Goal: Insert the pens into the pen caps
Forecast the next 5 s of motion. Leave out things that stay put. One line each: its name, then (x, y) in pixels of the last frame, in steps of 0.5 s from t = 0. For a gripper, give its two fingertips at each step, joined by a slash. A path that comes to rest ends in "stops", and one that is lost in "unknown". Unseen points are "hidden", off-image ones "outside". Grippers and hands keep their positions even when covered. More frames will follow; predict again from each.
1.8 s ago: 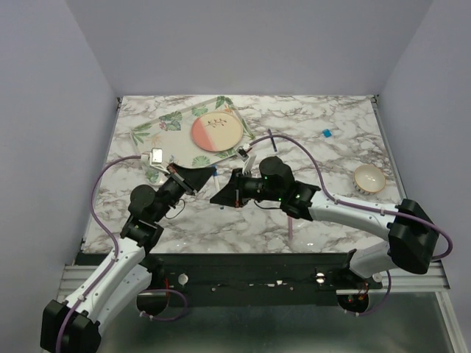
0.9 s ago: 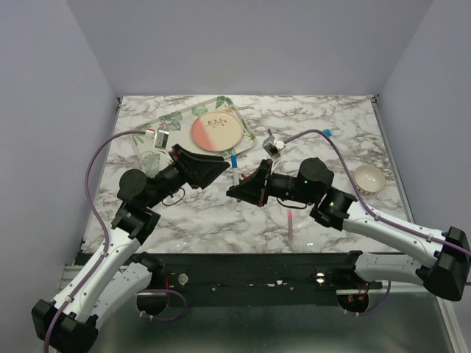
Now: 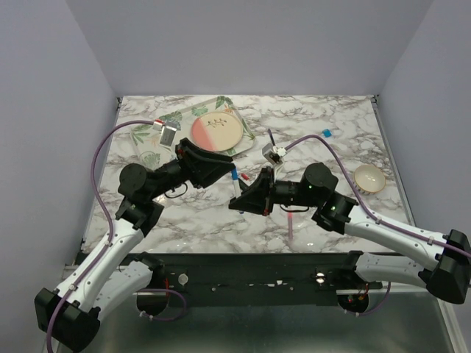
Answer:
white pen with blue cap: (238, 191) (238, 193) (238, 195) (239, 196) (243, 193) (250, 184) (258, 178) (269, 199) hidden (298, 218) (295, 220)
robot's left gripper: (232, 158)/(234, 163) (235, 163)/(235, 165) (235, 170)/(235, 170) (236, 171)/(236, 171) (235, 174)/(235, 174) (242, 164)/(242, 164) (254, 156)/(254, 156) (235, 121)/(249, 126) (214, 150)/(236, 154) (211, 154)/(233, 158) (206, 153)/(230, 150)
robot's right gripper: (230, 203)/(230, 203) (228, 204)/(228, 204) (230, 205)/(230, 205) (235, 203)/(235, 203) (237, 206)/(237, 206) (245, 194)/(245, 194) (254, 186)/(254, 186) (265, 212)/(265, 212) (298, 219)/(298, 219) (299, 226)/(301, 226) (297, 222)/(303, 223)

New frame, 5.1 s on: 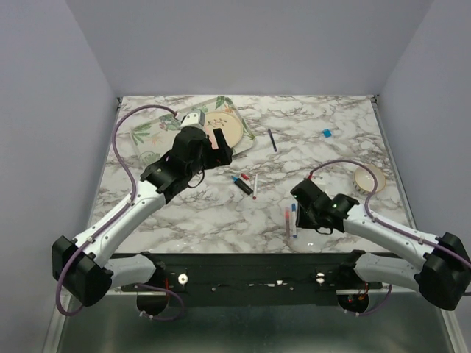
robot's left gripper: (207, 155)/(231, 151) (232, 177)/(250, 170) (238, 186)/(252, 179) (236, 191)/(245, 187) (235, 192)/(235, 192) (231, 178)/(231, 178) (232, 177)/(244, 173) (244, 184)/(253, 179) (242, 186)/(250, 181) (240, 188)/(244, 186) (227, 200)/(233, 199)
robot's right gripper: (298, 222)/(304, 222) (299, 199)/(306, 199) (300, 202)/(307, 202) (302, 202)/(308, 202) (293, 196)/(301, 196) (273, 164)/(284, 165) (277, 172)/(289, 171) (290, 176)/(302, 176) (294, 177)/(306, 177) (290, 179)/(302, 178) (274, 176)/(286, 177)

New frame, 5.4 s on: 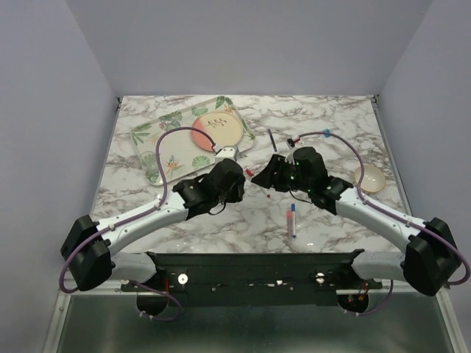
black highlighter with blue tip: hidden (245, 180) (250, 177) (253, 178) (247, 176) (226, 165) (215, 163) (213, 164) stops
blue highlighter cap: (327, 133) (327, 133) (327, 133) (327, 133) (327, 133) hidden hidden (327, 133) (326, 133) (324, 137) (321, 140)
robot's left gripper: (238, 191)/(243, 191) (243, 190)/(248, 191) (242, 189)/(254, 191) (252, 183)/(258, 186) (259, 189)/(260, 190) (229, 171)/(231, 172) (216, 170)/(218, 171) stops
robot's right gripper: (253, 180)/(263, 182) (243, 177)/(251, 179) (246, 175)/(246, 175) (252, 172)/(252, 172) (252, 176)/(252, 170) (282, 104)/(302, 105) (316, 116)/(332, 119) (329, 116)/(338, 126) (323, 119)/(329, 129) (319, 126)/(325, 134) (318, 134)/(323, 139)

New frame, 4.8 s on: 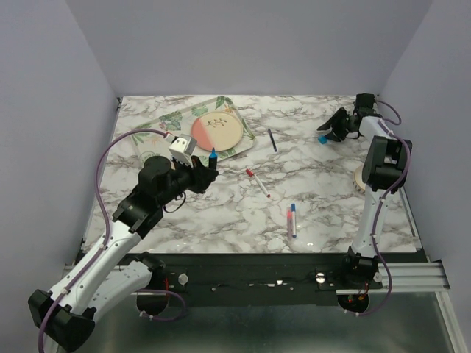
black highlighter with blue tip: (212, 164) (211, 164) (211, 164) (211, 164) (210, 164) (210, 165) (212, 165) (213, 165) (214, 165) (224, 165) (246, 165)
blue highlighter cap: (322, 140) (319, 141) (321, 145) (324, 149) (326, 150) (326, 149) (326, 150) (327, 150) (327, 151) (314, 152) (285, 153)
robot's left gripper: (215, 170)/(217, 171) (214, 170)/(217, 171) (214, 170)/(216, 171) (214, 170)/(216, 171) (213, 170)/(215, 171) (214, 171)/(216, 172) (215, 171)/(217, 172) (217, 171)/(219, 172) (217, 171)/(219, 172) (221, 173)/(223, 173) (247, 170)/(248, 171)
robot's right gripper: (318, 130)/(324, 137) (316, 135)/(320, 138) (311, 135)/(315, 138) (313, 144)/(318, 146) (318, 142)/(328, 146) (325, 144)/(337, 147) (321, 145)/(333, 147) (323, 150)/(335, 150) (324, 152)/(333, 152) (325, 154)/(329, 154) (289, 151)/(293, 152)

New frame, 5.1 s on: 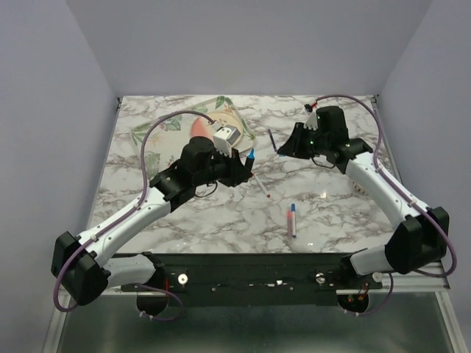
black highlighter with blue tip: (249, 165) (255, 168) (254, 169) (253, 170) (253, 171) (255, 173) (255, 177) (255, 182) (255, 184) stops
blue highlighter cap: (281, 154) (261, 139) (259, 145) (257, 151) (257, 156) (258, 159) (258, 163) (258, 169) (258, 172) (260, 171) (262, 172)
robot's left gripper: (250, 172)/(252, 173) (256, 175)/(258, 176) (256, 174)/(258, 175) (254, 176)/(256, 177) (254, 175)/(256, 176) (257, 176)/(258, 177) (259, 186)/(259, 188) (259, 188)/(259, 190) (259, 189)/(258, 191) (259, 187)/(259, 188) (260, 185)/(260, 186)
robot's right gripper: (281, 150)/(284, 151) (260, 141)/(263, 141) (258, 143)/(261, 144) (254, 155)/(257, 156) (252, 158)/(265, 159) (267, 140)/(282, 133) (256, 159)/(261, 144) (251, 161)/(253, 150) (249, 164)/(250, 157) (251, 164)/(252, 163) (256, 167)/(257, 165)

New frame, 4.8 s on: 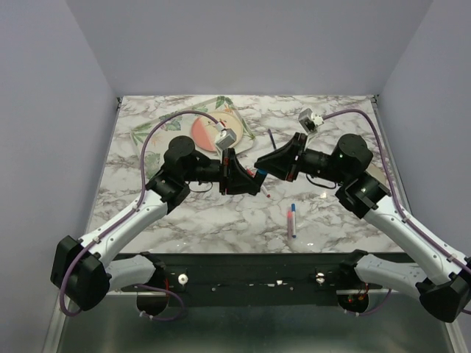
black highlighter with blue tip: (258, 182) (259, 184) (256, 180) (251, 177) (246, 176) (241, 174) (245, 187) (263, 208) (272, 220) stops
blue highlighter cap: (262, 171) (263, 174) (261, 170) (255, 166) (250, 164) (245, 161) (248, 174) (265, 196) (271, 208) (268, 210) (267, 210)
robot's left gripper: (260, 183)/(260, 185) (261, 186)/(261, 188) (258, 181)/(258, 183) (254, 175)/(254, 177) (252, 170)/(252, 172) (249, 174)/(249, 175) (248, 197)/(249, 197) (266, 216)/(268, 216) (270, 225)/(277, 223) (249, 213)/(265, 208) (210, 212)/(225, 207)
robot's right gripper: (255, 165)/(256, 163) (256, 168)/(256, 166) (255, 166)/(256, 164) (248, 160)/(248, 158) (245, 157)/(246, 156) (248, 160)/(253, 157) (286, 158)/(300, 155) (278, 171)/(295, 172) (279, 174)/(297, 174) (275, 171)/(295, 170) (261, 179)/(270, 177)

